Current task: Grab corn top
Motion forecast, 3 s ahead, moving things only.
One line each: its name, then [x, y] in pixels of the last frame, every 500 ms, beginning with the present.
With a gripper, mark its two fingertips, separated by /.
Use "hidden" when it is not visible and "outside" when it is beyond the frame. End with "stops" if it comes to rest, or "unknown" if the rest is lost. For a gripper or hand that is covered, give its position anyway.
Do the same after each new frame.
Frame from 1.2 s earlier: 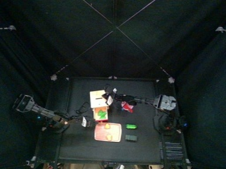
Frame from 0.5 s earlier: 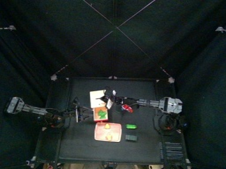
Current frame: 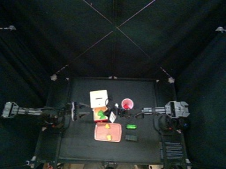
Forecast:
robot's right gripper: [105, 118]/[105, 117] [108, 127]/[109, 125] [107, 132]/[111, 126] [104, 128]/[109, 122] [103, 128]/[109, 123] [104, 129]/[108, 124] [103, 130]/[107, 125]

